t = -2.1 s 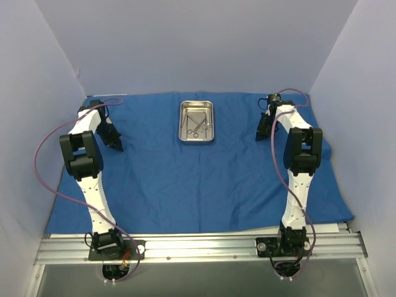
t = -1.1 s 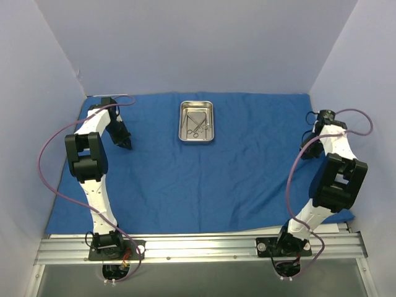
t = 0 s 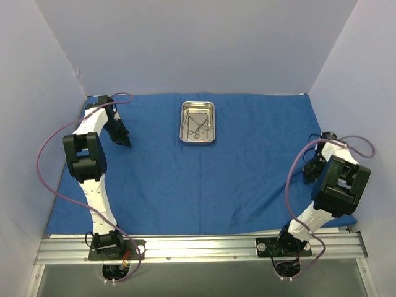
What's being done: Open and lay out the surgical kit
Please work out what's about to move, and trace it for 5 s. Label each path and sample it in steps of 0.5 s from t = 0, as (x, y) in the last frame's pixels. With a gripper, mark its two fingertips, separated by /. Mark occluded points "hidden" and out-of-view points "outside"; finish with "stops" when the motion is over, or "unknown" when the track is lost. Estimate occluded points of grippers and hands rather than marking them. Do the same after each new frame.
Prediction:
left gripper: (130, 147)/(132, 147) (132, 146)/(134, 145) (132, 147)/(134, 146) (135, 142)/(137, 141) (143, 144)/(145, 143) (145, 145)/(147, 144) (145, 147)/(147, 146) (145, 147)/(147, 146) (144, 140)/(146, 139) stops
right gripper: (304, 183)/(306, 184) (299, 134)/(302, 135) (291, 126)/(293, 127) (293, 129)/(301, 136) (311, 191)/(313, 193) (305, 195)/(307, 197) (304, 191)/(307, 193) (311, 187)/(315, 189) (308, 168)/(312, 170) stops

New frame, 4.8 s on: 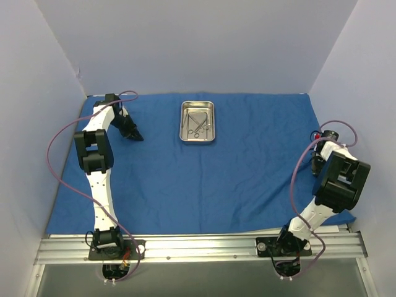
right gripper: (314, 174)/(316, 175) (299, 163)/(302, 164) (302, 169)/(304, 169) (304, 174)/(306, 174) (312, 181)/(315, 181) (317, 179)/(320, 180) (304, 157)/(307, 158) (296, 139)/(299, 140) (304, 159)/(306, 160) (314, 186)/(316, 187) (322, 195)/(325, 196)

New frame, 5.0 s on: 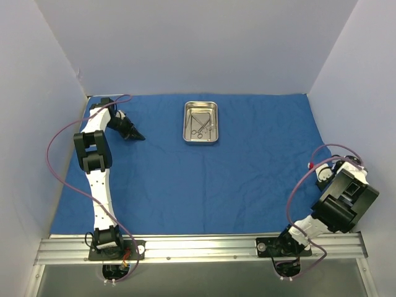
left gripper: (144, 140)/(145, 139) (144, 140)/(145, 139) (144, 140)/(145, 139) (135, 147)/(136, 146) (123, 156)/(126, 155) (118, 167)/(120, 165) (113, 168)/(115, 166) (111, 167)/(114, 165) (114, 153)/(121, 148) (119, 150)/(128, 143) (130, 139)/(144, 132)
right gripper: (323, 196)/(325, 196) (319, 202)/(322, 202) (325, 182)/(328, 183) (300, 153)/(303, 154) (272, 127)/(275, 127) (273, 123)/(276, 124) (271, 127)/(273, 127) (270, 129)/(273, 129) (277, 126)/(280, 128) (276, 123)/(281, 125) (244, 112)/(256, 115)

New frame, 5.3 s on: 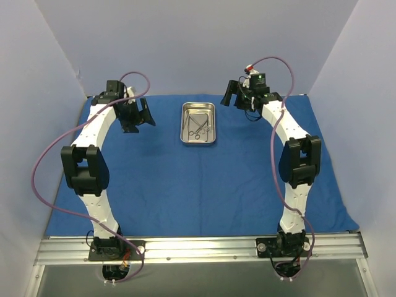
steel instrument tray: (198, 123) (198, 123) (198, 123) (198, 121) (187, 117) (164, 138) (133, 170) (131, 173) stops
steel ring-handled forceps: (199, 125) (199, 125) (199, 125) (198, 124) (189, 118) (166, 136) (137, 164) (136, 165) (134, 166) stops
steel surgical scissors: (199, 129) (199, 129) (199, 129) (198, 128) (186, 123) (162, 139) (129, 168) stops
steel tweezers: (186, 120) (186, 120) (186, 120) (187, 119) (176, 115) (150, 137) (121, 171) (119, 173) stops
slim steel scalpel handle: (207, 127) (207, 127) (207, 127) (207, 126) (196, 122) (175, 142) (143, 169) stops
left gripper: (139, 132)/(155, 125) (168, 129)/(187, 129) (173, 134)/(187, 135) (179, 133)/(181, 134) (167, 129)/(169, 129) (144, 155)/(147, 155) (123, 191)/(126, 189) (123, 194)/(126, 191) (114, 180)/(129, 166) (119, 173)/(137, 160) (127, 164)/(133, 161)
right gripper: (222, 104)/(238, 108) (223, 119)/(241, 124) (228, 126)/(246, 130) (231, 132)/(250, 136) (231, 132)/(250, 136) (218, 136)/(237, 138) (207, 140)/(226, 139) (204, 141)/(223, 140) (204, 143)/(223, 142) (214, 136)/(231, 141) (216, 137)/(231, 141)

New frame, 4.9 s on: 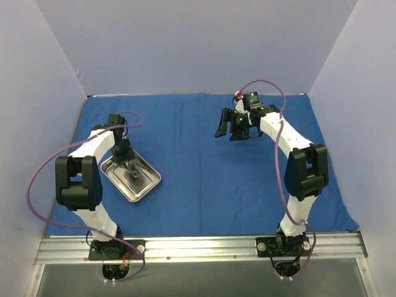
steel ring-handled forceps: (133, 167) (132, 167) (132, 167) (130, 167) (131, 166) (148, 158) (158, 152) (164, 148) (168, 146) (169, 145) (176, 145)
left gripper: (127, 165)/(133, 161) (127, 161)/(131, 160) (127, 162)/(130, 161) (124, 161)/(127, 160) (125, 159)/(127, 159) (146, 155)/(148, 153) (158, 150)/(160, 148) (164, 145)/(165, 143) (168, 142)/(169, 140) (169, 142)/(170, 140) (166, 143)/(170, 140)
right gripper: (215, 137)/(230, 140) (218, 137)/(233, 141) (220, 137)/(234, 140) (219, 135)/(234, 140) (214, 133)/(227, 137) (186, 130)/(197, 133) (172, 130)/(180, 132) (167, 131)/(173, 134) (165, 131)/(169, 134) (165, 131)/(168, 134) (172, 134)/(174, 136)

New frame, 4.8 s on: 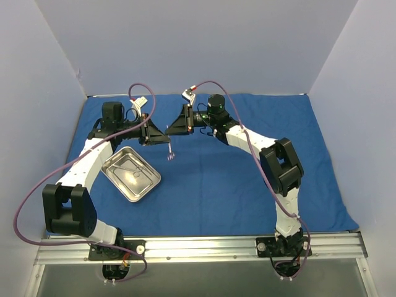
steel ring-handled forceps: (170, 144) (190, 147) (255, 148) (274, 151) stops
left gripper: (170, 142)/(171, 140) (158, 145)/(168, 140) (140, 152)/(154, 147) (133, 155)/(147, 150) (130, 157)/(144, 150) (127, 159)/(140, 152) (120, 165)/(134, 157) (117, 166)/(124, 162) (116, 166)/(120, 164) (115, 163)/(117, 162) (113, 157)/(115, 156)
right gripper: (165, 132)/(167, 134) (187, 138)/(189, 140) (253, 140)/(255, 141) (272, 143)/(274, 143) (271, 146)/(278, 146) (254, 139)/(267, 138) (237, 142)/(252, 139) (233, 144)/(247, 143) (233, 145)/(246, 144) (233, 143)/(245, 141) (232, 136)/(243, 135)

